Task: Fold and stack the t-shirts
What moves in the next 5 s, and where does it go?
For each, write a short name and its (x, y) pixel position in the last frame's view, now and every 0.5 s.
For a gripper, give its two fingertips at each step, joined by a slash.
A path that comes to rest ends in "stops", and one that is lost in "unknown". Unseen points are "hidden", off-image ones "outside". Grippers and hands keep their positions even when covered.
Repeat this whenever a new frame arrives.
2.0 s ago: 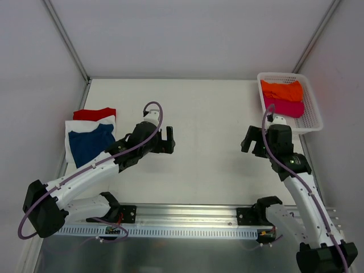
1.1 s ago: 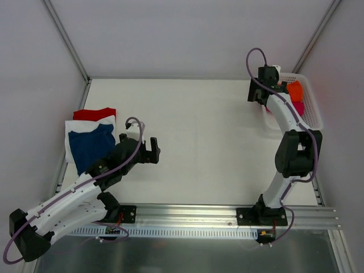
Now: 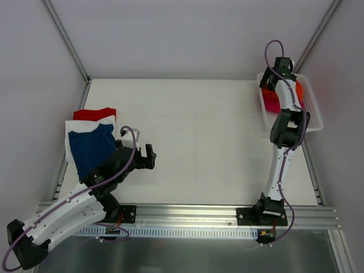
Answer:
orange t-shirt: (282, 91) (282, 92) (253, 91) (229, 131) (198, 141) (216, 154) (217, 154) (217, 151) (218, 150) (218, 149) (222, 136)
white plastic basket: (289, 102) (290, 104) (292, 111) stops
rolled magenta t-shirt: (284, 106) (284, 107) (285, 114) stops
robot's left gripper: (135, 150)/(155, 154) (134, 150)/(154, 153) (136, 153)/(156, 155) (142, 148)/(162, 151) (143, 148)/(163, 151) (144, 148)/(163, 150) (151, 155)/(168, 157) (165, 158)/(181, 160) (165, 155)/(181, 158) (160, 156)/(177, 160) (157, 158)/(174, 161)
robot's right gripper: (266, 88)/(283, 93) (271, 97)/(272, 97) (255, 76)/(256, 76) (229, 118)/(230, 118) (206, 130)/(207, 130) (209, 141)/(223, 136) (213, 139)/(227, 136) (206, 169)/(220, 166) (205, 167)/(217, 165) (216, 140)/(216, 140) (217, 123)/(217, 123)

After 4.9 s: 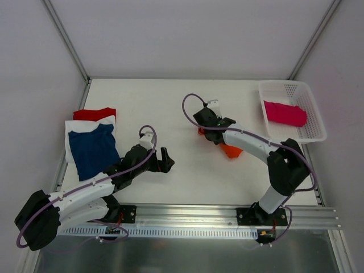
orange t-shirt: (221, 142) (226, 115) (198, 137) (200, 147) (218, 149) (222, 150) (222, 150) (222, 150) (221, 150) (191, 147) (190, 142)
robot's right gripper: (217, 132)/(217, 132) (233, 93)/(233, 93) (205, 102)/(205, 102) (214, 120)/(214, 120) (227, 127)/(231, 127) (216, 141)/(227, 140) (206, 165)/(215, 163) (199, 164)/(208, 162) (200, 167)/(201, 167) (168, 135)/(168, 135) (214, 113)/(215, 113)

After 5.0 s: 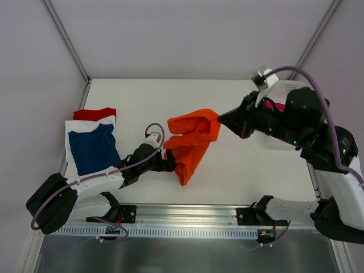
orange t-shirt: (191, 142) (214, 171) (219, 174) (221, 175) (221, 175) (221, 175) (221, 175) (221, 174) (224, 167) (233, 151) (262, 144)
robot's left gripper: (161, 160)/(177, 162) (161, 162)/(177, 163) (177, 149)/(193, 152) (184, 152)/(198, 157) (184, 153)/(198, 158) (181, 156)/(195, 160) (180, 155)/(195, 160) (179, 154)/(194, 159) (176, 153)/(191, 158) (172, 149)/(189, 154) (171, 147)/(187, 151)
robot's right gripper: (219, 117)/(219, 116) (250, 153)/(251, 153) (263, 168)/(264, 168) (244, 167)/(253, 168) (223, 158)/(232, 159) (209, 157)/(218, 157) (210, 157)/(218, 157) (212, 160)/(215, 160) (214, 136)/(214, 136) (267, 104)/(267, 104) (306, 87)/(306, 87)

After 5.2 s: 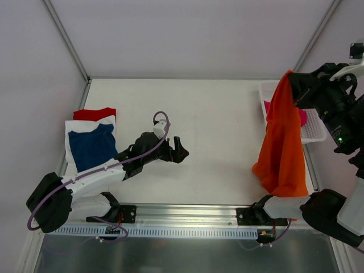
orange t-shirt: (283, 145) (245, 173) (245, 173) (245, 173) (245, 173) (245, 173) (245, 173) (245, 174) (241, 171) (204, 146) (187, 138)
robot's left gripper: (172, 148)/(188, 152) (177, 149)/(192, 154) (172, 151)/(187, 156) (154, 150)/(171, 150) (152, 153)/(170, 152) stops
robot's right gripper: (291, 73)/(292, 73) (231, 54)/(232, 54) (212, 109)/(221, 108) (195, 135)/(205, 133) (180, 150)/(189, 148) (175, 152)/(183, 149) (174, 152)/(182, 149) (181, 156)/(184, 155) (180, 149)/(180, 149) (212, 79)/(212, 79) (233, 96)/(233, 96)

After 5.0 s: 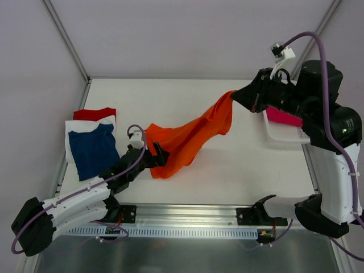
orange t-shirt: (187, 138) (189, 147) (192, 156) stops
robot's left gripper: (151, 153)/(168, 152) (153, 149)/(171, 149) (151, 158)/(170, 157) (151, 161)/(169, 160) (153, 160)/(172, 159) stops
robot's right gripper: (233, 94)/(233, 94) (237, 129)/(237, 128) (234, 132)/(235, 132) (231, 133)/(231, 133) (231, 136)/(232, 136) (230, 137)/(230, 137) (228, 138)/(228, 138) (227, 139)/(227, 139) stops

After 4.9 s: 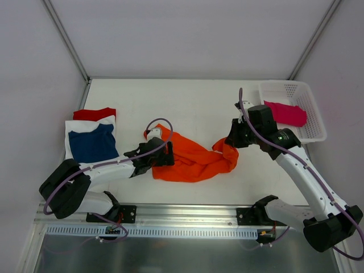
orange t-shirt: (191, 156) (191, 156) (189, 156) (190, 155) (190, 138) (202, 143) (219, 157) (213, 161) (198, 150) (192, 137) (189, 130)
robot's left gripper: (155, 158)/(173, 158) (161, 158)/(169, 158) (162, 157)/(163, 157) (158, 136)/(159, 136) (142, 109)/(143, 109) (107, 91)/(108, 91) (113, 103)/(113, 104) (138, 94)/(139, 94) (146, 104)/(146, 103) (149, 94)/(150, 94) (131, 86)/(148, 83)
robot's right gripper: (226, 141)/(226, 141) (226, 142)/(226, 142) (226, 142)/(226, 142) (236, 138)/(236, 138) (258, 107)/(258, 107) (318, 97)/(318, 97) outside (299, 89)/(299, 89) (247, 78)/(247, 78) (226, 77)/(226, 77) (227, 73)/(245, 75)

